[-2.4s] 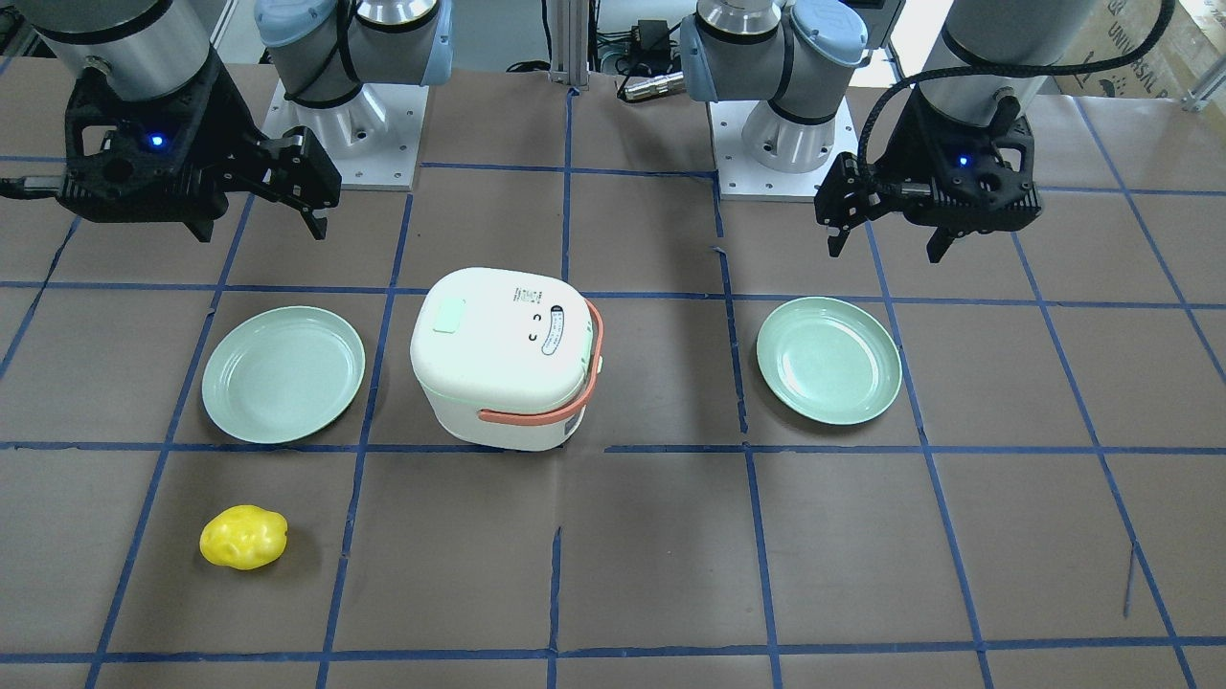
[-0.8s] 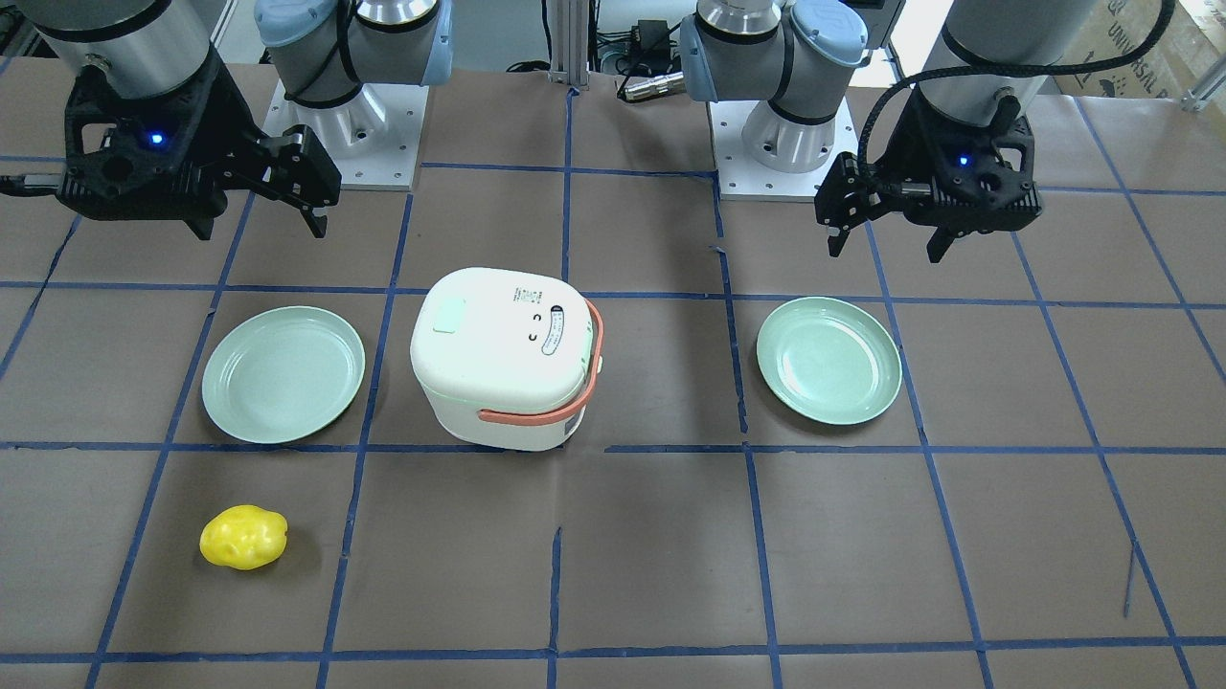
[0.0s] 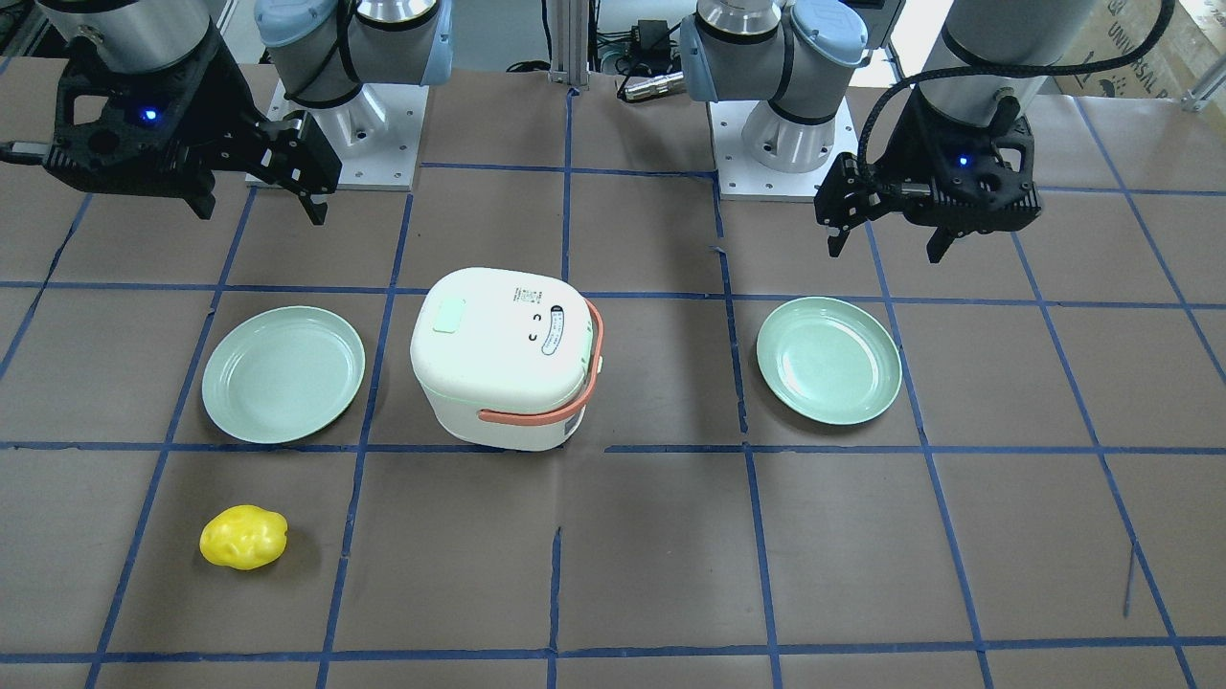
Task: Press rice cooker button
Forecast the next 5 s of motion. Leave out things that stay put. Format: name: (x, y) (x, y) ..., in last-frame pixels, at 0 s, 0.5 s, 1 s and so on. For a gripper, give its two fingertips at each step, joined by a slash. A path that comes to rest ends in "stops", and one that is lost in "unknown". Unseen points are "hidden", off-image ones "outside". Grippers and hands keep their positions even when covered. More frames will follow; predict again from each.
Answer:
robot's right gripper: (316, 212)/(208, 203) (325, 206)/(220, 197) (327, 207)/(232, 196) (340, 205)/(322, 202) (409, 221)/(409, 221) (429, 253)/(429, 253) (434, 275)/(434, 275) (438, 298)/(437, 298) stops

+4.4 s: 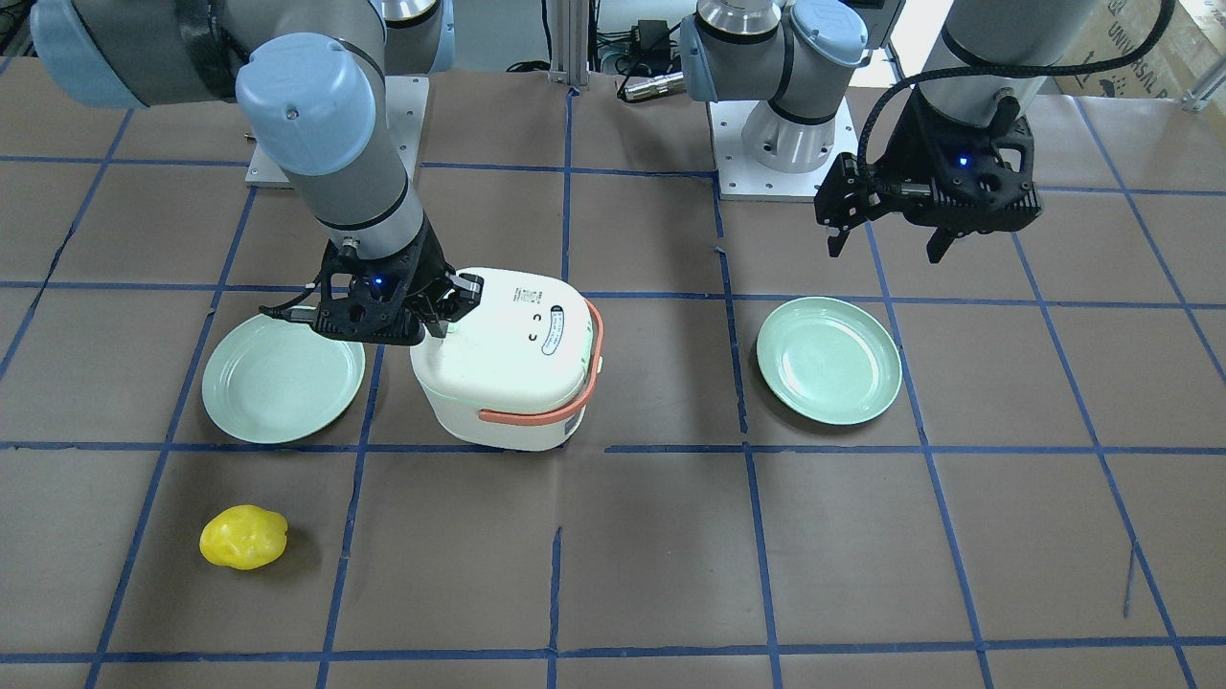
robot's right gripper: (433, 312)/(433, 312) (435, 307)/(435, 307) (436, 303)/(436, 303) (437, 304)/(437, 303) (430, 300)/(423, 299) (369, 278)/(352, 276) (303, 245)/(233, 241) (311, 226)/(200, 224) (305, 234)/(193, 230) stops

